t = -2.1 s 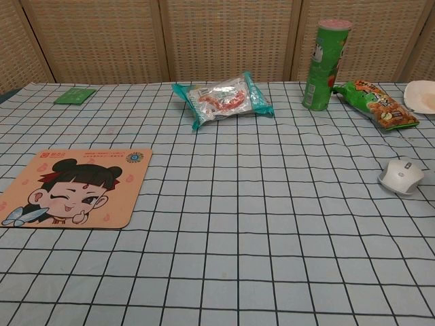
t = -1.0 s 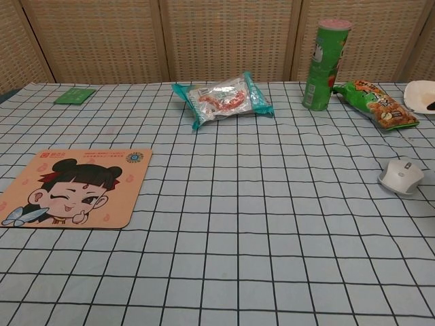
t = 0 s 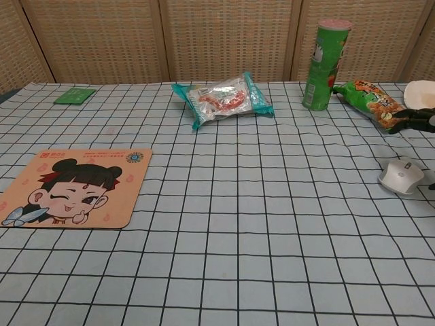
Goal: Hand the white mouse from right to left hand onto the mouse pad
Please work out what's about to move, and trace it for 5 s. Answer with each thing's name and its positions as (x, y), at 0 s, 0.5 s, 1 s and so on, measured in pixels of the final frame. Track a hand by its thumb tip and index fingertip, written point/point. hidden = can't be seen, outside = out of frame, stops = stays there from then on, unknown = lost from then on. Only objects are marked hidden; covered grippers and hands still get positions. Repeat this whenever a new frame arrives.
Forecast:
white computer mouse: (402, 177) (402, 177) (400, 175) (396, 173) (362, 154) (288, 160) (236, 190) (223, 214) (225, 219) (228, 221) (228, 222)
right robot hand: (429, 187)/(389, 132) (417, 191)/(379, 143) (410, 190)/(377, 150) (399, 191)/(377, 162) (368, 173)/(346, 143) (298, 181)/(270, 152) (251, 208)/(217, 186) (241, 228)/(204, 214) (245, 232)/(207, 221) (251, 227)/(210, 213) (298, 192)/(261, 153)

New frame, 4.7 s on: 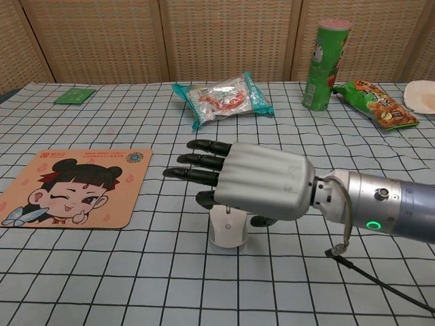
white computer mouse: (228, 222) (228, 222) (228, 222) (228, 222) (228, 222) (228, 222) (228, 222) (223, 218) (180, 184) (116, 191) (68, 196)
left robot hand: outside outside outside (101, 169)/(161, 105) (150, 191)/(222, 145) (184, 210)/(247, 179) (207, 230)/(267, 204) (203, 228)/(244, 212) (160, 194)/(200, 177) (94, 197)/(136, 184) (45, 200)/(88, 190)
right robot hand: (252, 221)/(210, 206) (329, 172)/(294, 117) outside outside outside outside outside outside outside outside outside

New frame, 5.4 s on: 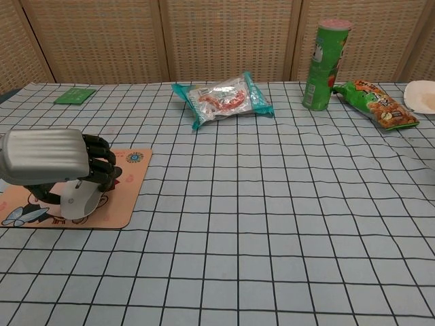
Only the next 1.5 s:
white computer mouse: (82, 196) (99, 194) (109, 192) (109, 192)
left robot hand: (60, 201)/(101, 190) (74, 197)/(120, 185) (66, 190)/(131, 159) (54, 184)/(110, 118)

